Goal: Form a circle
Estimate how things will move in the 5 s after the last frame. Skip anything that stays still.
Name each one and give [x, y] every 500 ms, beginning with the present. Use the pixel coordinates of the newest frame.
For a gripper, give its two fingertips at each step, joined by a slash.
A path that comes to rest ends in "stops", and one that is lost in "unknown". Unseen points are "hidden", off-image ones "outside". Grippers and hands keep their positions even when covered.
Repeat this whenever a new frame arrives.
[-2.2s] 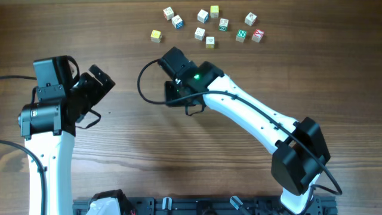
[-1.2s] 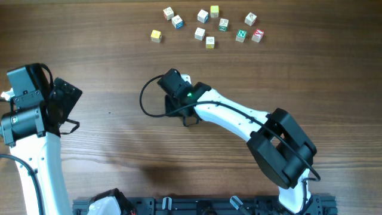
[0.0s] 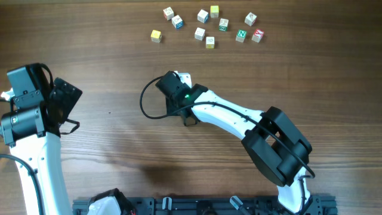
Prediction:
robot's right gripper: [174, 105]/[184, 104] [174, 105]/[183, 104] [173, 104]/[183, 103] [173, 104]/[182, 103] [174, 104]/[182, 104] [171, 104]/[185, 104] [174, 112]/[192, 112] [168, 116]/[193, 114] [172, 114]/[202, 113] [212, 117]/[247, 118] [219, 89]/[255, 94]

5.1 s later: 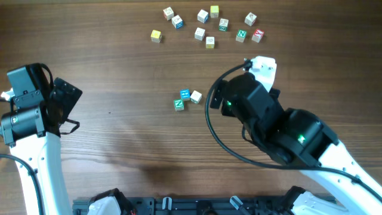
white and yellow letter block: [210, 42] [210, 42] [210, 42] hidden hidden hidden hidden hidden [245, 67] [213, 105] [198, 114]
robot's right gripper: [218, 82]/[254, 88] [212, 50]/[247, 54] [200, 34]/[227, 35] [200, 42]/[222, 41] [203, 39]/[218, 39] [205, 38]/[217, 38] [208, 40]/[216, 40] [223, 20]/[232, 20] [250, 65]/[259, 66] [211, 108]/[217, 110] [200, 111]/[207, 114]

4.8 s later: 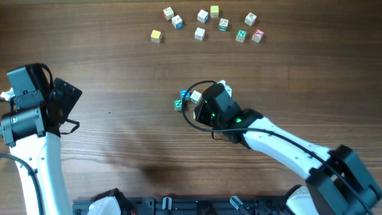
white and yellow letter block: [198, 114] hidden hidden [190, 105] hidden [189, 105] [189, 105] [189, 105] [189, 106] hidden hidden
robot's right gripper: [197, 110]/[204, 112] [201, 106]/[207, 110] [198, 105]/[207, 109] [196, 105]/[205, 109] [186, 102]/[187, 102] [186, 103]/[187, 103] [188, 102]/[188, 102] [188, 101]/[188, 101] [189, 102]/[189, 103] [192, 106]/[192, 107] [192, 105]/[193, 105]

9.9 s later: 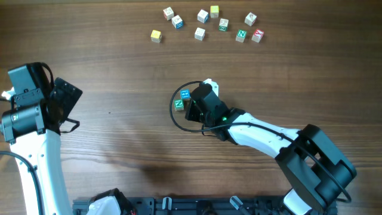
robot's right gripper: [191, 107]/[191, 107] [186, 103]/[186, 103] [192, 111]/[192, 111] [191, 108]/[191, 108] [194, 107]/[194, 107] [194, 106]/[194, 106] [205, 104]/[205, 104] [213, 118]/[213, 118] [205, 118]/[206, 118] [209, 117]/[209, 117] [206, 115]/[206, 115]

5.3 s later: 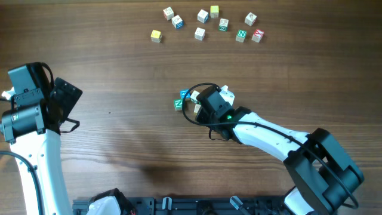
robot's right gripper: [205, 115]/[205, 115] [200, 122]/[201, 122] [198, 119]/[198, 119] [197, 117]/[198, 118] [197, 115]/[197, 115] [197, 115]/[197, 115] [197, 114]/[197, 114] [191, 119]/[191, 119] [189, 89]/[196, 90] [208, 33]/[230, 40] [193, 10]/[213, 16]

